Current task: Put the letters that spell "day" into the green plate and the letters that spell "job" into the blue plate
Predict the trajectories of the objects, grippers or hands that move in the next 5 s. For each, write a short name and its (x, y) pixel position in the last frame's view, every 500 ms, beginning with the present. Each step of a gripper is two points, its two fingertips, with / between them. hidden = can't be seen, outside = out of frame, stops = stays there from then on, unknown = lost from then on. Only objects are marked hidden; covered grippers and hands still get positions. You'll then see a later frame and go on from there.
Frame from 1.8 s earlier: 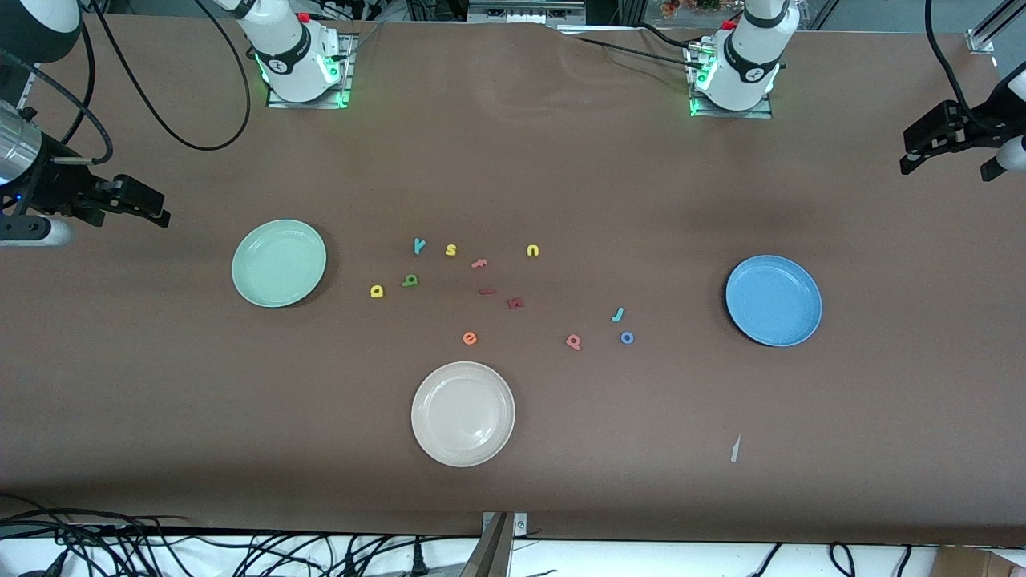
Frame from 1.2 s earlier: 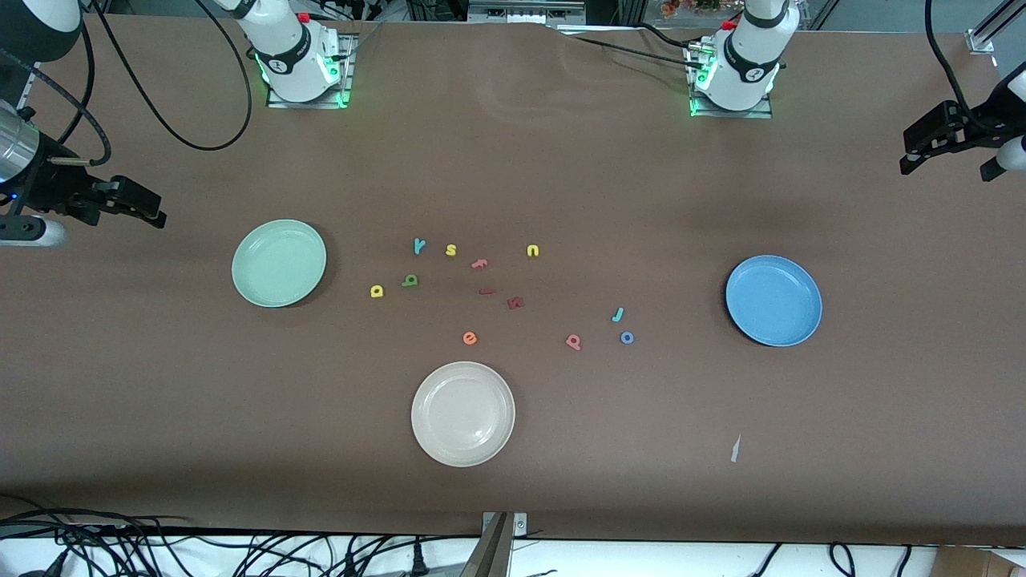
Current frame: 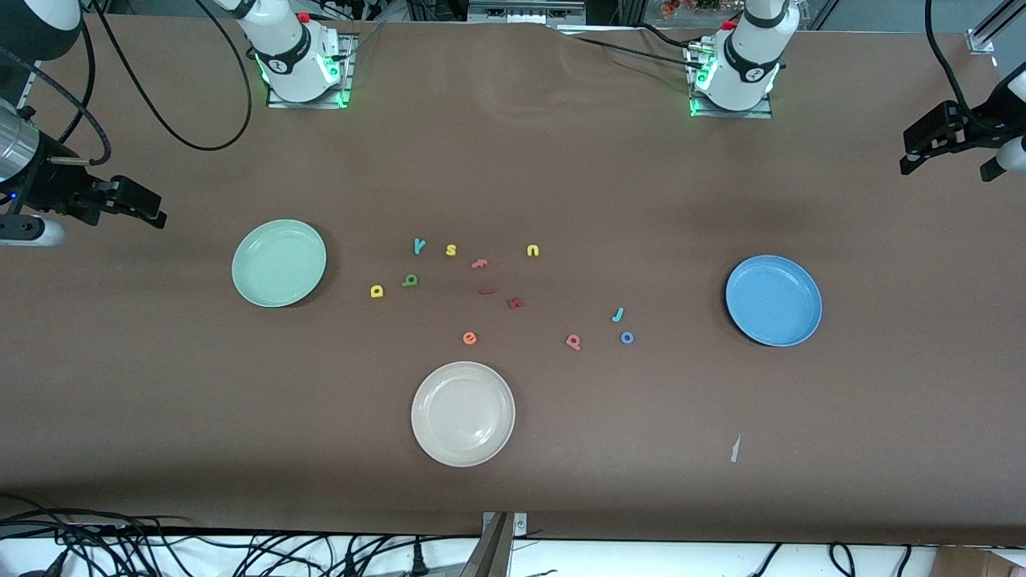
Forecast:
robot's right gripper: (101, 220)/(161, 223) (101, 220)/(161, 223) (101, 220)/(161, 223) (101, 220)/(161, 223) (101, 220)/(161, 222) (101, 220)/(161, 222) (101, 220)/(161, 222) (101, 219)/(162, 222) (101, 219)/(162, 222) (102, 219)/(162, 222) (139, 232)/(196, 233)

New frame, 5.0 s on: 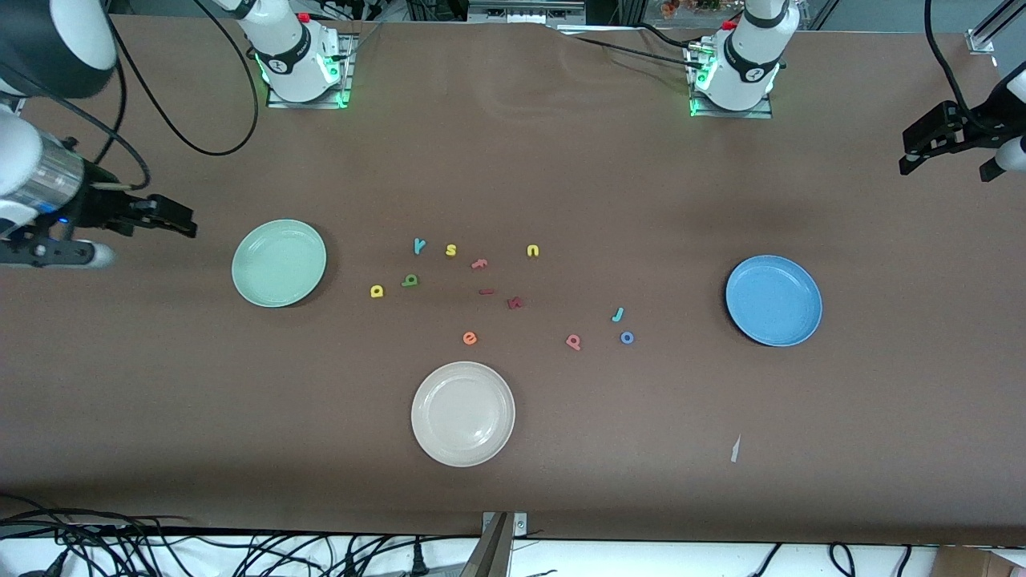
yellow letter a: (377, 292) (377, 292) (377, 292) (377, 292) hidden (376, 292) (366, 293) (319, 290) hidden hidden hidden
robot's left gripper: (902, 169)/(977, 175) (877, 169)/(951, 178) (845, 173)/(918, 187) (786, 178)/(854, 200) (759, 218)/(820, 240) (682, 266)/(733, 288) (652, 284)/(698, 305) (645, 288)/(688, 309) (614, 305)/(653, 325) (601, 301)/(638, 319) (599, 297)/(632, 313)
robot's right gripper: (134, 230)/(191, 232) (238, 267)/(290, 262) (299, 298)/(344, 294) (336, 298)/(376, 296) (356, 294)/(387, 292) (359, 292)/(385, 291) (368, 295)/(380, 295) (298, 286)/(310, 284) (272, 270)/(284, 268) (265, 269)/(291, 267) (308, 271)/(352, 273)

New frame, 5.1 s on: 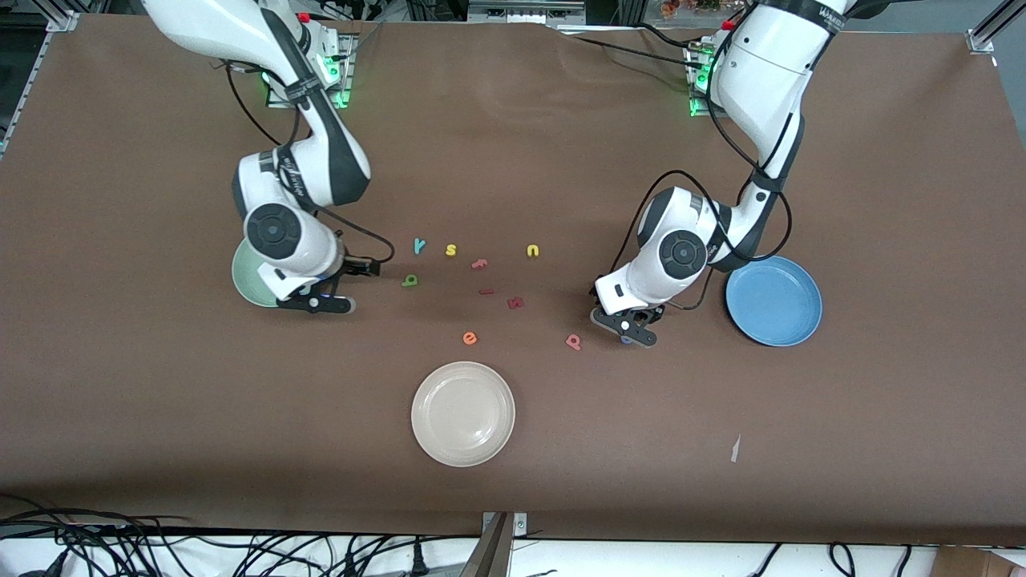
green letter d: (410, 280) hidden hidden hidden hidden hidden hidden hidden hidden (297, 248) (297, 248)
teal letter j: hidden hidden hidden hidden (739, 313) hidden (776, 298) stops
robot's left gripper: (599, 299)/(631, 314) (606, 306)/(623, 314) (611, 309)/(616, 312) (682, 320)/(688, 322) (744, 300)/(750, 303) (739, 292)/(762, 301) (708, 297)/(731, 308) (634, 310)/(656, 321) (612, 317)/(633, 329) (620, 323)/(640, 332) (618, 324)/(638, 334)
robot's right gripper: (321, 268)/(365, 272) (383, 266)/(419, 284) (398, 271)/(419, 293) (402, 274)/(417, 290) (405, 279)/(413, 288) (342, 273)/(354, 279) (278, 254)/(291, 257) (278, 241)/(301, 248) (320, 244)/(360, 256) (378, 233)/(417, 244) (386, 235)/(421, 248)

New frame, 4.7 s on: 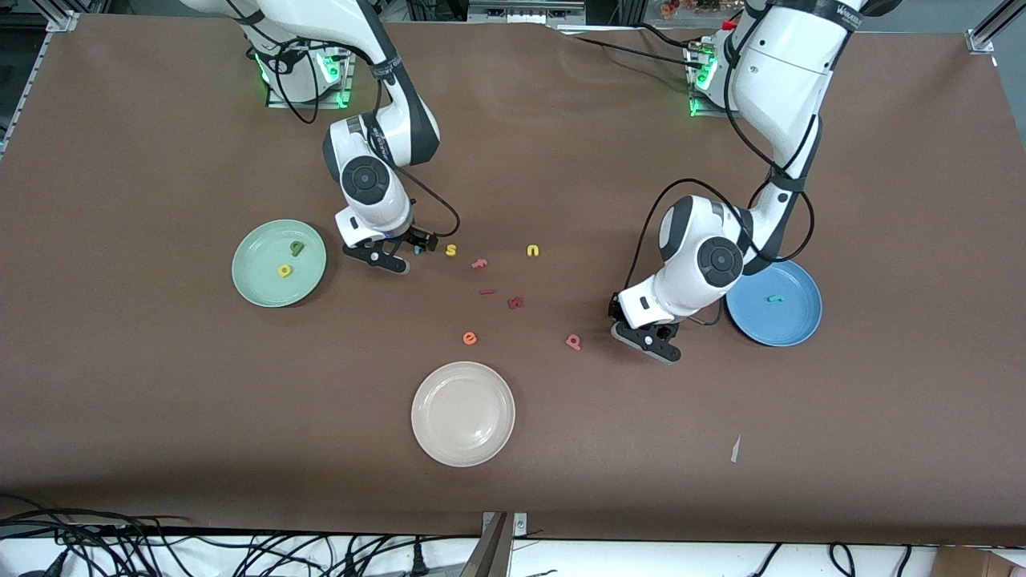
teal letter y: (418, 245) (418, 245) (418, 245) (416, 246) (410, 248) (351, 245) (286, 245) (273, 263) stops
robot's left gripper: (615, 322)/(635, 332) (619, 327)/(639, 336) (614, 328)/(634, 338) (620, 331)/(634, 338) (622, 333)/(633, 339) (667, 339)/(679, 344) (757, 299)/(769, 304) (743, 287)/(769, 297) (649, 299)/(676, 313) (582, 320)/(610, 329) (560, 323)/(586, 333)
robot's right gripper: (386, 234)/(423, 247) (390, 236)/(422, 249) (400, 234)/(429, 247) (411, 239)/(424, 245) (411, 241)/(421, 246) (339, 249)/(351, 252) (264, 251)/(275, 252) (256, 256)/(272, 256) (246, 260)/(288, 259) (217, 261)/(267, 255) (174, 235)/(230, 226)

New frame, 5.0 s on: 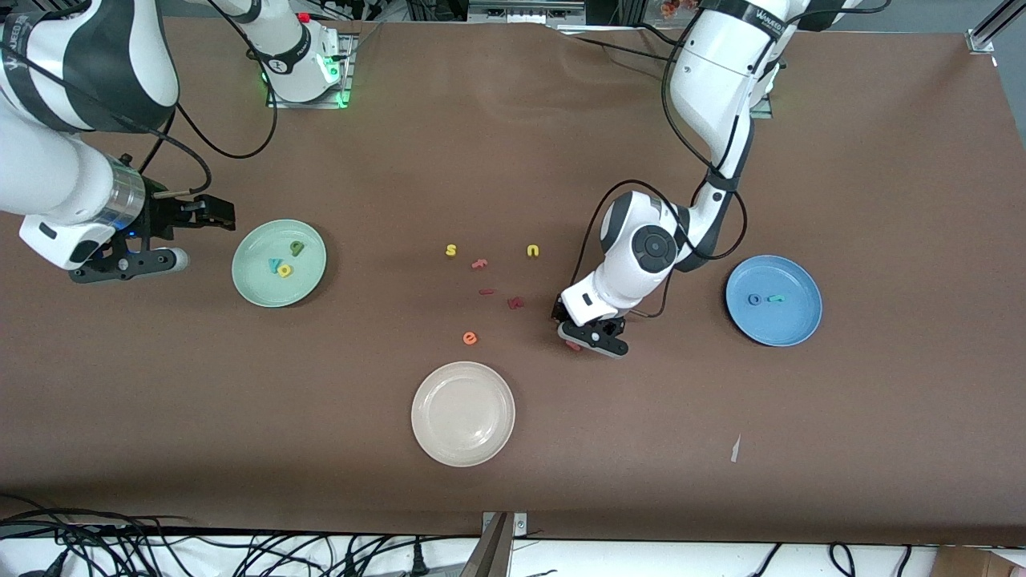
pink letter b: (574, 341) hidden hidden hidden hidden (718, 327) (770, 286) (774, 276) stops
robot's left gripper: (560, 324)/(586, 334) (559, 329)/(586, 341) (558, 331)/(582, 342) (567, 337)/(579, 343) (612, 355)/(625, 360) (718, 322)/(731, 327) (768, 278)/(785, 283) (778, 268)/(821, 279) (810, 239)/(860, 254) (866, 172)/(931, 189) (839, 163)/(906, 167)
robot's right gripper: (174, 234)/(230, 225) (140, 229)/(199, 225) (80, 190)/(142, 191) (95, 200)/(156, 199) stops

